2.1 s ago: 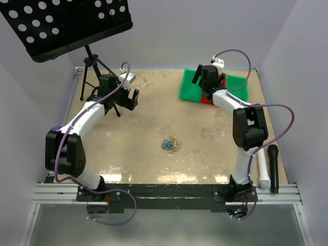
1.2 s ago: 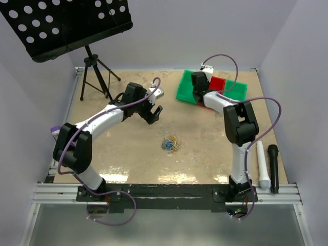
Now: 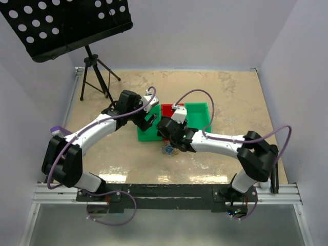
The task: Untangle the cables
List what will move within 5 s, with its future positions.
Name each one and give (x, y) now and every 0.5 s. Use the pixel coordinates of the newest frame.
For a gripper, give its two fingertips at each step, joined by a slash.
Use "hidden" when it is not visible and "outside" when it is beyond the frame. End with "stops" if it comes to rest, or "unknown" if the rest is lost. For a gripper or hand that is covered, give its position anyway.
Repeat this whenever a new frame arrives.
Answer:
yellow cable: (172, 147) (170, 150) (165, 157) (162, 165) (162, 164) (163, 165) (164, 165) (165, 164) (165, 164) (166, 163) (168, 162)
blue cable: (168, 150) (165, 152) (161, 159) (159, 168) (159, 168) (160, 169) (160, 167) (161, 166) stops
tangle of white and orange cables: (170, 149) (168, 151) (165, 153) hidden (160, 168) (161, 168) (161, 167) (162, 166) stops
robot's left gripper: (141, 112)/(151, 125) (140, 113)/(150, 126) (140, 115)/(150, 129) (143, 126)/(149, 141) (149, 143)/(151, 160) (154, 153)/(153, 169) (155, 156)/(154, 166) (156, 160)/(156, 160) (156, 157)/(155, 164) (158, 159)/(158, 161) (159, 159)/(159, 159)
robot's right gripper: (161, 128)/(174, 130) (163, 146)/(173, 146) (159, 157)/(160, 156) (156, 162)/(166, 161) (171, 168)/(178, 168) (168, 169)/(173, 169) (171, 170)/(172, 170) (171, 170)/(171, 170) (174, 170)/(174, 170) (174, 170)/(175, 170) (171, 169)/(177, 170)

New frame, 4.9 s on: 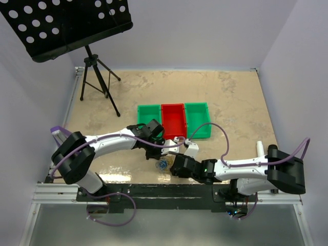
yellow cable: (168, 162) (169, 161) (173, 154) (183, 142) (195, 124) (200, 117) (199, 121) (199, 125) stops
blue cable: (162, 165) (160, 162) (154, 158) (147, 155) (145, 154) (147, 153) (149, 151) (151, 149) (152, 146) (153, 145) (154, 144)
tangle of white and orange cables: (163, 164) (162, 162) (155, 158) (147, 155) (145, 154) (147, 153) (149, 151) (151, 149) (152, 146) (153, 145) (154, 144)
robot's left gripper: (159, 159)/(159, 159) (158, 158)/(158, 158) (148, 149)/(148, 149) (141, 148)/(141, 148) (143, 149)/(143, 149) (145, 147)/(145, 147) (147, 146)/(147, 146) (149, 143)/(149, 143) (152, 140)/(152, 140) (152, 139)/(152, 139) (153, 137)/(153, 137)
robot's right gripper: (171, 169)/(177, 170) (174, 166)/(174, 166) (182, 164)/(182, 164) (185, 151)/(185, 151) (190, 137)/(190, 137) (193, 107)/(193, 107) (196, 110)/(196, 110) (177, 123)/(188, 124) (162, 144)/(169, 142) (159, 144)/(164, 142) (164, 146)/(168, 145)

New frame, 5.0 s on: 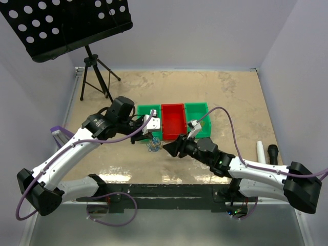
blue cable: (154, 144) (156, 139) (156, 141) (160, 139) (164, 138) (171, 137) (202, 151) hidden hidden (204, 154) (205, 154)
tangle of white and orange cables: (154, 144) (156, 139) (156, 141) (160, 139) (165, 138) (174, 137) (204, 153) hidden hidden (207, 157) (208, 157)
robot's left gripper: (152, 138)/(152, 138) (155, 132)/(155, 132) (157, 134)/(157, 134) (159, 132)/(159, 132) (157, 130)/(157, 130) (145, 139)/(145, 139) (134, 145)/(134, 145) (144, 140)/(144, 140) (151, 140)/(152, 146) (175, 147)/(175, 157) (195, 146)/(194, 159)
robot's right gripper: (163, 146)/(168, 145) (163, 145)/(167, 143) (162, 141)/(166, 139) (166, 137)/(166, 137) (174, 139)/(174, 139) (188, 133)/(188, 133) (221, 114)/(221, 114) (194, 144)/(204, 150) (197, 146)/(206, 154) (212, 121)/(219, 133) (221, 116)/(226, 129)

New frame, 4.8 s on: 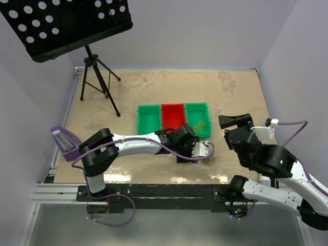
blue cable: (204, 154) (205, 155) (206, 156) (181, 149) hidden hidden hidden hidden hidden hidden hidden
tangle of white and orange cables: (208, 157) (208, 157) (208, 157) (182, 149) hidden hidden hidden (154, 166) (155, 165) (156, 162) (168, 149)
robot's left gripper: (191, 148)/(190, 160) (197, 146)/(197, 157) (199, 150)/(199, 150) (181, 143)/(181, 143) (153, 158)/(153, 158) (141, 158)/(141, 158) (141, 155)/(141, 155) (143, 156)/(143, 156) (143, 156)/(143, 156) (145, 154)/(145, 154) (141, 134)/(141, 134)
robot's right gripper: (220, 116)/(225, 129) (224, 117)/(229, 129) (224, 119)/(229, 131) (213, 121)/(221, 133) (190, 137)/(200, 145) (171, 147)/(180, 151) (163, 154)/(171, 155) (165, 168)/(173, 167) (157, 166)/(164, 165) (160, 163)/(160, 163) (182, 150)/(182, 150)

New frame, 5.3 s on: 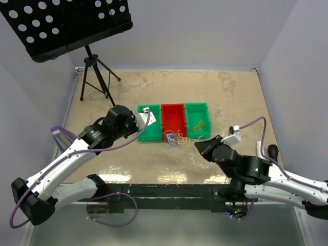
blue cable: (170, 137) (173, 127) (156, 128) (111, 133) (116, 111) (114, 98) (124, 89) (136, 91) (138, 88) (138, 78) (129, 69)
tangle of white and orange cables: (178, 139) (211, 127) (237, 124) (265, 119) (243, 124) (232, 127) (225, 128) (223, 129) stops
robot's left gripper: (133, 123)/(133, 123) (119, 130)/(119, 130) (101, 129)/(101, 129) (88, 116)/(88, 116) (100, 98)/(100, 98) (96, 76)/(96, 76) (115, 75)/(115, 75) (123, 78)/(123, 78) (129, 80)/(129, 80) (129, 59)/(129, 59) (116, 33)/(116, 33)
robot's right gripper: (196, 143)/(196, 143) (232, 123)/(232, 123) (257, 116)/(257, 116) (284, 111)/(284, 111) (252, 116)/(252, 116) (240, 117)/(240, 117) (233, 121)/(233, 121) (232, 122)/(232, 122) stops

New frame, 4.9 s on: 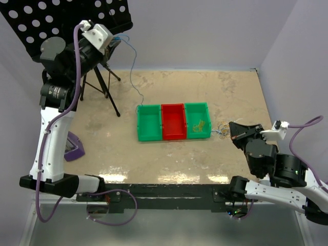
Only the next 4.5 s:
blue cable: (132, 72) (113, 48) (111, 40) (140, 81) (144, 93) (150, 112) (150, 122) (150, 125) (150, 125) hidden
tangle of white and orange cables: (222, 130) (222, 130) (220, 131) (219, 132) (220, 133) (220, 133) (220, 134) (220, 135) (213, 134) (196, 132)
robot's left gripper: (120, 39)/(120, 39) (91, 12)/(91, 12) (86, 6)/(86, 6) (124, 61)/(124, 61) (132, 80)/(132, 80) (142, 100)/(142, 100) (147, 109)/(147, 109) (146, 118)/(146, 118) (145, 106)/(155, 119) (164, 120)/(167, 137)
robot's right gripper: (230, 122)/(230, 122) (229, 123)/(229, 123) (227, 124)/(227, 124) (226, 125)/(226, 125) (227, 126)/(227, 126) (227, 126)/(227, 126) (227, 126)/(227, 126) (228, 127)/(228, 127) (223, 129)/(223, 129) (201, 125)/(201, 125)

